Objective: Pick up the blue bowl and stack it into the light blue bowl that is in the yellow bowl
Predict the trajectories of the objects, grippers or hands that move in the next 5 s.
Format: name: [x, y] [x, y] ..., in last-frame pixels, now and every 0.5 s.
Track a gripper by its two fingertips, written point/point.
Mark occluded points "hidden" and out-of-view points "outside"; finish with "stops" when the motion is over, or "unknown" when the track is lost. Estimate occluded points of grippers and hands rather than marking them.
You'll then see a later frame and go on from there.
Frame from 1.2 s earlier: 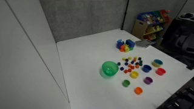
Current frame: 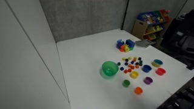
gripper: [193, 36]/[178, 40] [180, 45]/[166, 48] [173, 52]/[161, 53] [172, 52]/[159, 53] [164, 53]/[154, 54] [160, 55]/[151, 57] [157, 59]/[149, 61] [157, 62]/[149, 65] [156, 66]/[148, 68] [152, 67]/[148, 69] [152, 66]/[151, 66]

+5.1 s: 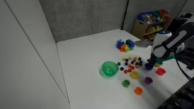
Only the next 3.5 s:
dark blue bowl: [149, 67] [152, 60] [157, 57] [160, 58] [160, 60] [159, 61] stops
gripper: [153, 65]/[152, 66] [156, 59]/[155, 59] [161, 56]/[160, 56] [165, 57]/[164, 57] [166, 60]/[164, 60] [166, 61]/[162, 61] [168, 61]/[159, 60] [166, 59]/[156, 58]

